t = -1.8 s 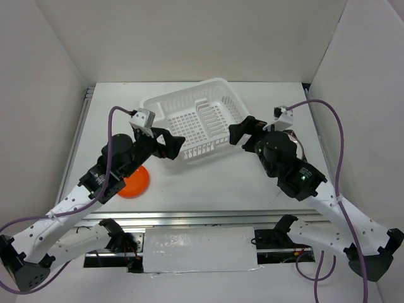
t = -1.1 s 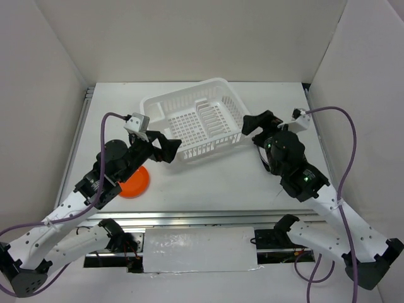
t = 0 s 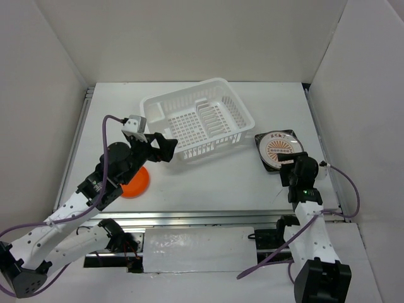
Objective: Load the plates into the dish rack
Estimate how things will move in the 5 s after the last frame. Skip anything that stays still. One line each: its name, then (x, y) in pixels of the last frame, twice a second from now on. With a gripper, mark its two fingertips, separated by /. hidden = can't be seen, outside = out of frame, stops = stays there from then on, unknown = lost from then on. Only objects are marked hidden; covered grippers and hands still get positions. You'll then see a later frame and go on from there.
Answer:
robot's right gripper: (279, 154)/(281, 171) (278, 160)/(279, 176) (281, 161)/(281, 176) (282, 161)/(281, 174) (282, 162)/(281, 171) (280, 165)/(280, 169) stops

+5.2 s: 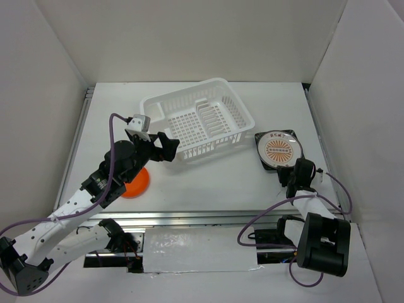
round plate with orange sunburst: (280, 150) (280, 150) (279, 148) (279, 146) (282, 138) (290, 121) (271, 117) (252, 122) (244, 125) (235, 118) (216, 102)
robot's left gripper: (157, 135)/(178, 139) (158, 135)/(179, 140) (158, 135)/(179, 140) (158, 136)/(179, 140) (164, 137)/(184, 142) (182, 129)/(200, 136) (211, 114)/(223, 122) (217, 117)/(227, 125) (224, 118)/(226, 119) (225, 112)/(225, 112) (208, 73)/(208, 73)
robot's right gripper: (279, 166)/(279, 170) (280, 166)/(280, 170) (280, 167)/(280, 167) (282, 165)/(282, 165) (286, 157)/(286, 157) (298, 143)/(298, 143) (285, 140)/(285, 140) (271, 142)/(271, 142) (267, 144)/(267, 144) (266, 142)/(271, 145) (266, 148)/(275, 152)

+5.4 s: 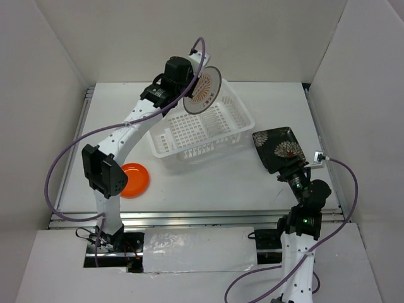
round plate with orange sunburst: (202, 90) (201, 102) (202, 106) (203, 105) (205, 105) stops
robot's left gripper: (192, 82)/(192, 82) (191, 100)/(191, 100) (193, 95)/(193, 95) (194, 97)/(194, 97) (192, 93)/(197, 99) (188, 87)/(199, 97) (183, 86)/(196, 95) (162, 56)/(185, 62) (175, 112)/(193, 120) (184, 115)/(202, 128) (197, 129)/(211, 144)
robot's right gripper: (265, 152)/(274, 157) (266, 152)/(276, 157) (266, 152)/(275, 157) (266, 152)/(275, 157) (266, 152)/(275, 157) (266, 152)/(275, 157) (266, 152)/(275, 157) (270, 148)/(278, 158) (283, 144)/(289, 160) (293, 154)/(294, 172) (290, 159)/(291, 177)

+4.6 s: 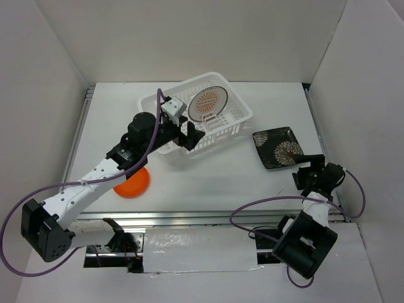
black square floral plate: (278, 148) (278, 148) (278, 148) (277, 143) (276, 142) (282, 148) (290, 145) (294, 136) (284, 121) (268, 118) (262, 121)
robot's left gripper: (188, 119)/(205, 132) (198, 129)/(211, 144) (192, 128)/(208, 139) (192, 127)/(208, 137) (191, 128)/(207, 137) (194, 130)/(209, 140) (198, 127)/(213, 138) (212, 108)/(226, 121) (208, 100)/(222, 112) (206, 97)/(217, 106) (226, 102)/(235, 114)
robot's right gripper: (293, 155)/(294, 173) (290, 158)/(291, 176) (284, 151)/(286, 168) (282, 158)/(282, 162) (281, 155)/(281, 157) (287, 162)/(287, 163) (293, 162)/(293, 164) (304, 152)/(304, 154) (295, 137)/(295, 138) (284, 133)/(285, 134) (279, 137)/(279, 137)

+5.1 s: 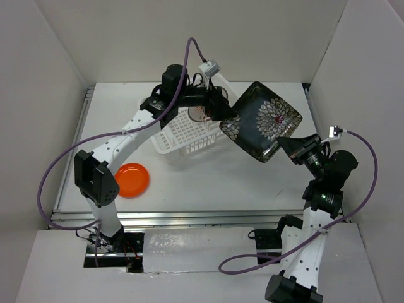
black square floral plate: (261, 122) (259, 125) (258, 126) (254, 122) (232, 105) (210, 95) (208, 98) (210, 106) (209, 109) (210, 109) (210, 113)
robot's left gripper: (228, 102)/(237, 114) (235, 108)/(243, 119) (243, 113)/(243, 113) (243, 111)/(243, 112) (219, 90)/(220, 91) (202, 82)/(202, 83) (205, 84)/(206, 85) (208, 92)/(208, 93) (207, 93)/(208, 94) (208, 96)/(209, 97) (208, 99)/(209, 100)
robot's right gripper: (279, 137)/(279, 138) (277, 139)/(278, 140) (275, 141)/(275, 141) (272, 137)/(277, 143) (272, 139)/(281, 145) (271, 143)/(280, 150) stops

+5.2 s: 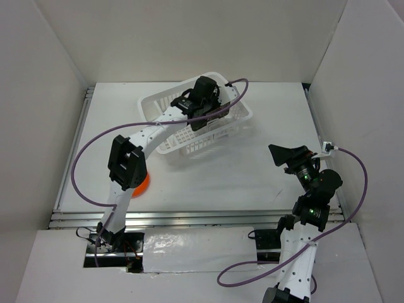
robot's left gripper: (208, 100)/(209, 101) (208, 101)/(209, 102) (209, 101)/(209, 102) (204, 89)/(210, 100) (201, 80)/(212, 97) (143, 66)/(168, 70) (102, 144)/(118, 130) (101, 173)/(112, 155) (110, 184)/(119, 167) (108, 190)/(116, 174) (115, 197)/(122, 181)
robot's right gripper: (271, 144)/(281, 150) (271, 144)/(281, 150) (271, 144)/(281, 150) (271, 145)/(281, 150) (271, 145)/(281, 150) (269, 146)/(279, 150) (266, 150)/(277, 153) (264, 152)/(273, 154) stops

